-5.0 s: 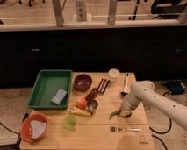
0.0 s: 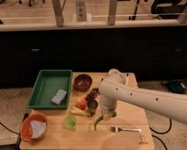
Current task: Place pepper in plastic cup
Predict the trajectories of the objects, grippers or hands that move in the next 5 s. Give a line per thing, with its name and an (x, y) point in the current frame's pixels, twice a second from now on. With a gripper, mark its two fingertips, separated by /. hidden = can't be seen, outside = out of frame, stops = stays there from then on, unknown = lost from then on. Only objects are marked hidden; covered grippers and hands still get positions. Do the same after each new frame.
green chili pepper: (104, 118) (101, 119) (98, 119) (95, 119) (92, 119) (89, 120) (85, 120) (82, 120) (79, 120) (76, 120) (73, 121)
robot's right gripper: (104, 118)/(103, 117) (98, 120)/(98, 119) (93, 121)/(93, 120) (89, 122)/(89, 121) (87, 123)/(86, 121) (84, 123)/(83, 122) (81, 123)/(80, 122) (77, 124)/(76, 123) (75, 124)/(74, 123) (74, 123)/(73, 122) (72, 122)/(71, 121)

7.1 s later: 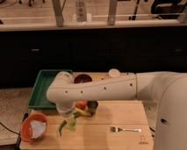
green chili pepper: (69, 121) (69, 120) (69, 119) (69, 119) (68, 119) (69, 120) (71, 121) (80, 125) (89, 139) stops
robot's right gripper: (68, 122)/(67, 119) (69, 123)/(66, 118) (67, 121)/(66, 120) (67, 121)/(66, 120) (69, 122)/(66, 118) (75, 125)/(62, 113) (76, 126)/(62, 112) (77, 125)/(61, 111) (77, 123)/(61, 109) stops

